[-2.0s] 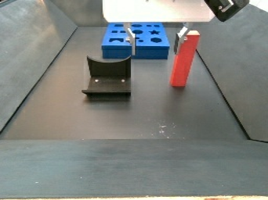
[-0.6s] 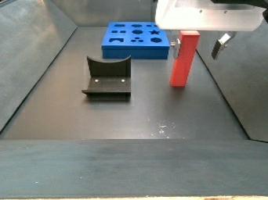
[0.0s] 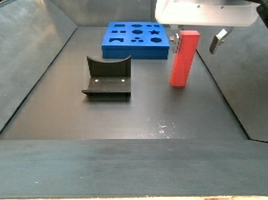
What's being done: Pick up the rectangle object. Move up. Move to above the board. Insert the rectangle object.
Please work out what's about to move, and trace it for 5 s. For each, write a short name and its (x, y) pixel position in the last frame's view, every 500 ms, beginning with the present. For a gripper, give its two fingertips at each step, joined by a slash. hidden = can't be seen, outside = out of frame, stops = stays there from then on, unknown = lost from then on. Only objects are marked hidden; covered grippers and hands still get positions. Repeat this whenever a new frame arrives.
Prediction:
red rectangular block: (184, 59) (189, 59) (191, 59) (191, 59) (192, 59) (192, 59) (192, 59) (193, 59) (193, 59) (193, 59) (193, 53)
robot gripper: (175, 53)/(212, 54) (182, 52)/(206, 53) (185, 52)/(203, 53) (185, 52)/(204, 53) (185, 52)/(204, 53) (186, 52)/(204, 53) (186, 52)/(205, 53) (186, 52)/(205, 53) (187, 52)/(206, 53) (187, 53)/(206, 53) (187, 46)/(206, 47)

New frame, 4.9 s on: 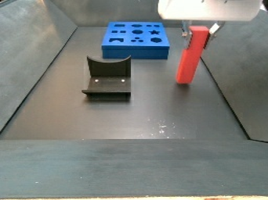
red rectangular block: (192, 55) (195, 45) (200, 32) (201, 21) (194, 14) (188, 8) (182, 2) hidden hidden hidden (129, 1)
robot gripper: (187, 48)/(205, 49) (189, 37)/(208, 38) (194, 20)/(214, 21) (198, 5)/(219, 6) outside outside outside outside outside outside outside

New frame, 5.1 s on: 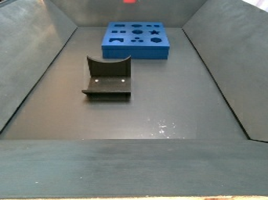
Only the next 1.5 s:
red rectangular block: (129, 1) (121, 6) (120, 8) (119, 11)

